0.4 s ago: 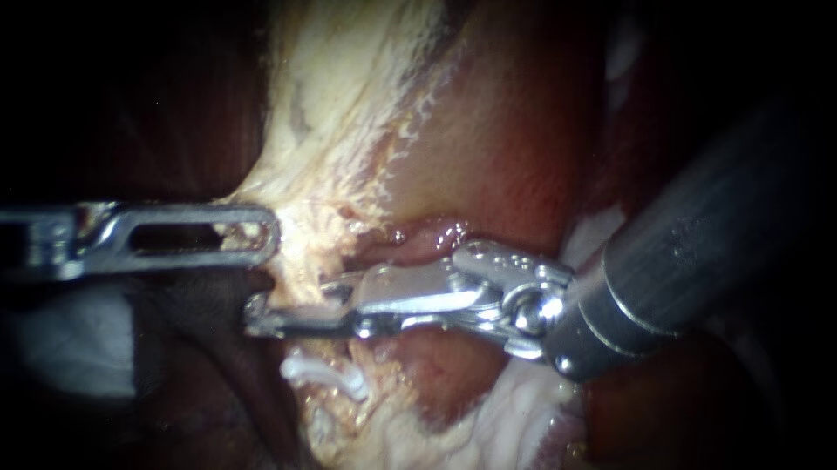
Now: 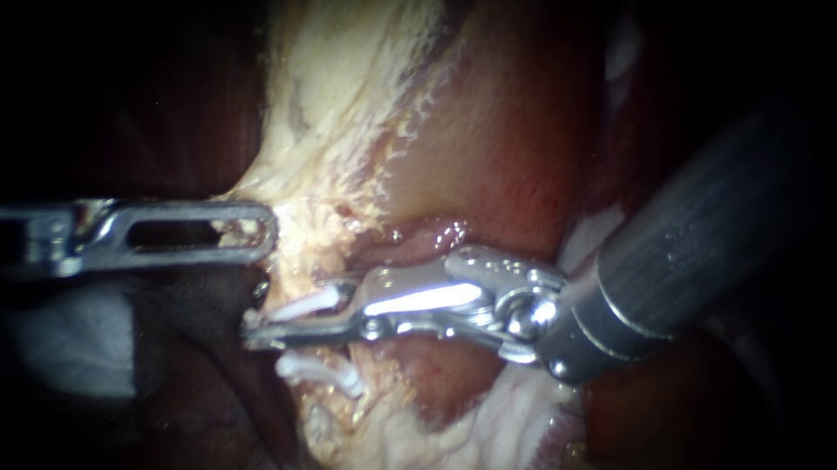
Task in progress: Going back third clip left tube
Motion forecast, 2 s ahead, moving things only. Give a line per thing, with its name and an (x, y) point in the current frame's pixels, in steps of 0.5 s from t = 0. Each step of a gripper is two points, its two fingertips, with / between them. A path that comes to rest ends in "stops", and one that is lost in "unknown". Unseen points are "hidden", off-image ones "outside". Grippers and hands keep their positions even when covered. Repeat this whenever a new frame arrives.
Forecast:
white surgical clip: (294, 309) (299, 302) (296, 303) (296, 301) (329, 301)
pale gallbladder with duct: (337, 146) (337, 145) (336, 145) (336, 144) (355, 147)
left gripper: (275, 232)/(269, 221) (276, 234)/(269, 222) (275, 232)/(269, 221) (274, 229)/(268, 218) (312, 238)/(306, 226)
right gripper: (249, 317)/(245, 339) (272, 298)/(267, 379) (368, 294)/(373, 384) (502, 242)/(511, 346) (531, 231)/(542, 340)

